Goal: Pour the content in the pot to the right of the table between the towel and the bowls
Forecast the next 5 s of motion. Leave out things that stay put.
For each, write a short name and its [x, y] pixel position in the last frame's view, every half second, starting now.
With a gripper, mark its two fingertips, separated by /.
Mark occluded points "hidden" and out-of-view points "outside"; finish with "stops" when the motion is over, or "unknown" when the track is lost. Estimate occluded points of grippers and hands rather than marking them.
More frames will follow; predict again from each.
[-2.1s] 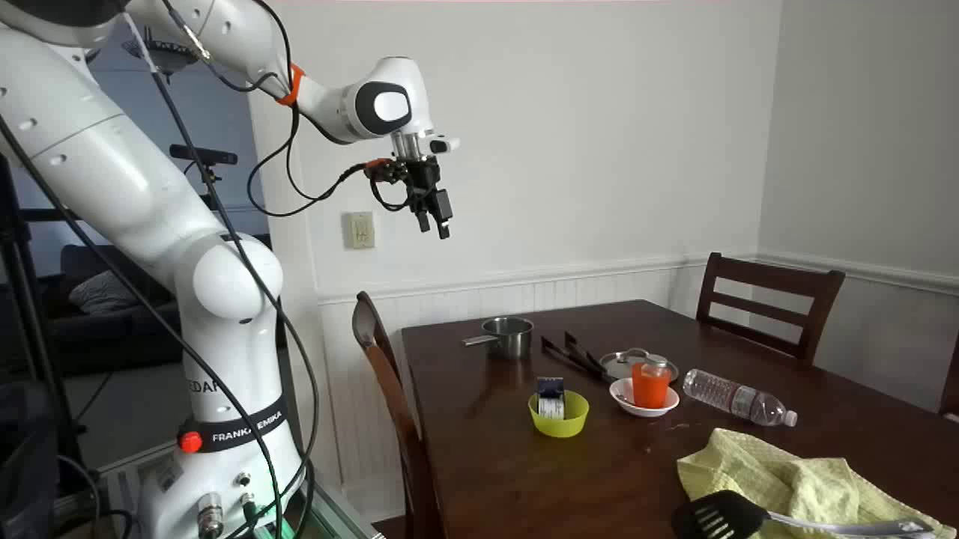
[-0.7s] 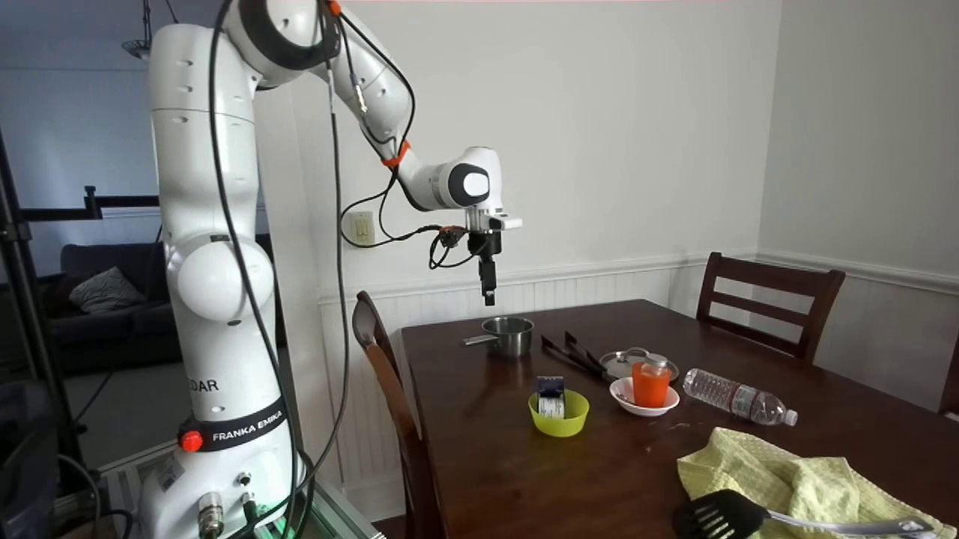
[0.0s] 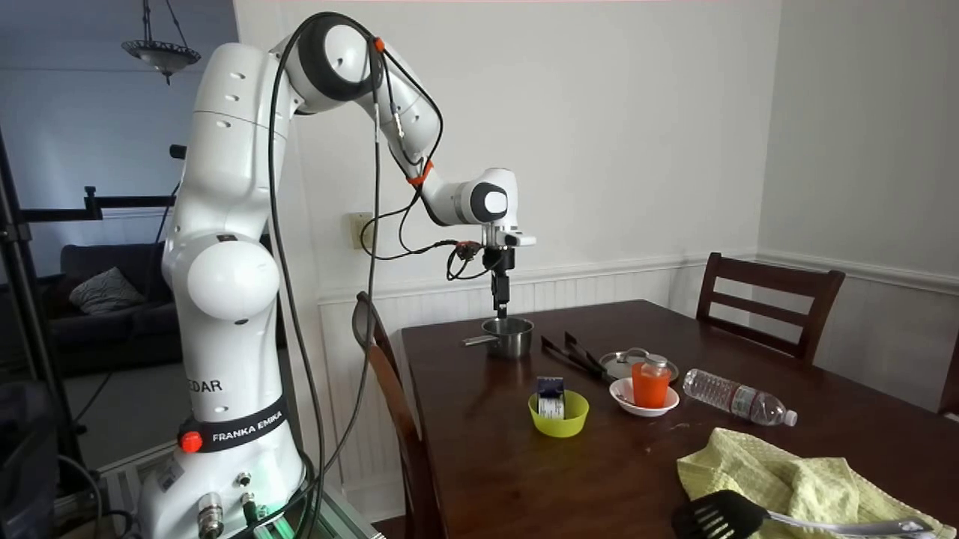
steel saucepan: [506, 337] [506, 337] [506, 337] [505, 337] [500, 336] [514, 323] [546, 306] [563, 299] [585, 296] [595, 302] [574, 374]
gripper: [502, 318]/[498, 311] [524, 339]/[515, 326] [522, 342]/[509, 328] [510, 350]/[504, 343] [509, 347]/[509, 347] [525, 331]/[525, 330] [565, 306]/[565, 306] [569, 302]/[569, 302] [598, 273]/[598, 274] [586, 279]/[587, 280] [550, 347]/[552, 349]

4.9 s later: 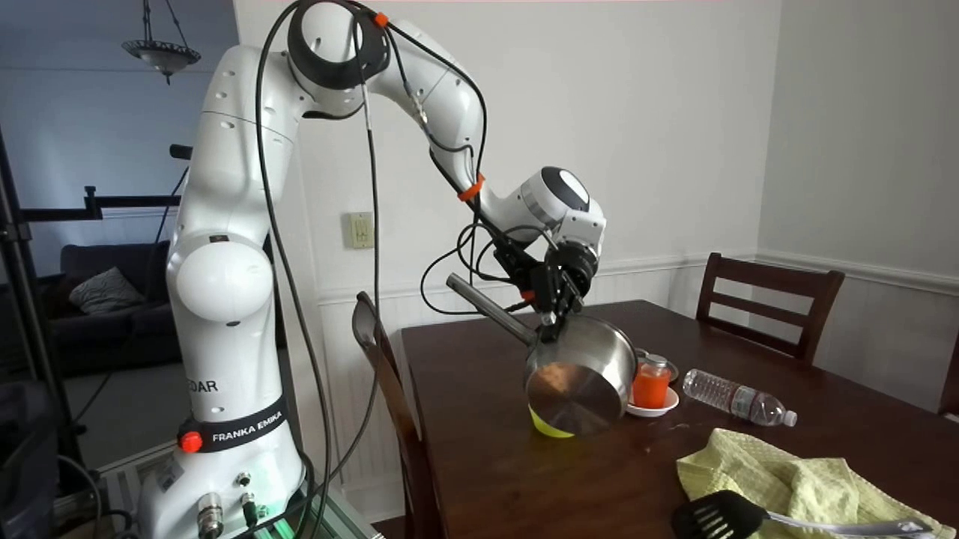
steel saucepan: [574, 371] [578, 388] [626, 415] [666, 399] [688, 382] [676, 332] [649, 295] [620, 281] [575, 280] [536, 306] [527, 329]
gripper: [552, 340]/[554, 342] [561, 357]/[563, 359] [621, 379]/[621, 381] [665, 354]/[665, 357] [691, 334]/[692, 336] [683, 289]/[684, 292] [666, 266]/[666, 267] [660, 266]/[660, 267] [581, 272]/[580, 272] [551, 308]/[550, 307] [554, 334]/[553, 333]

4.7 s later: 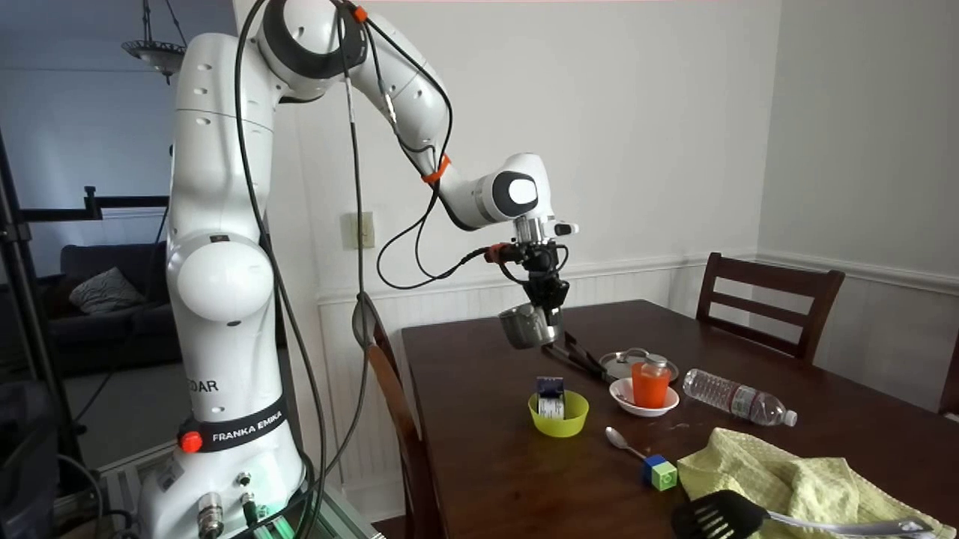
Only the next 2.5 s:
steel saucepan: [527, 326] [527, 332] [512, 340] [506, 348] [509, 355] [509, 356]
gripper: [553, 325]/[552, 325] [554, 335]/[553, 334] [530, 346]/[529, 346] [526, 362]/[525, 361] [532, 364]/[526, 359] [554, 341]/[535, 330]

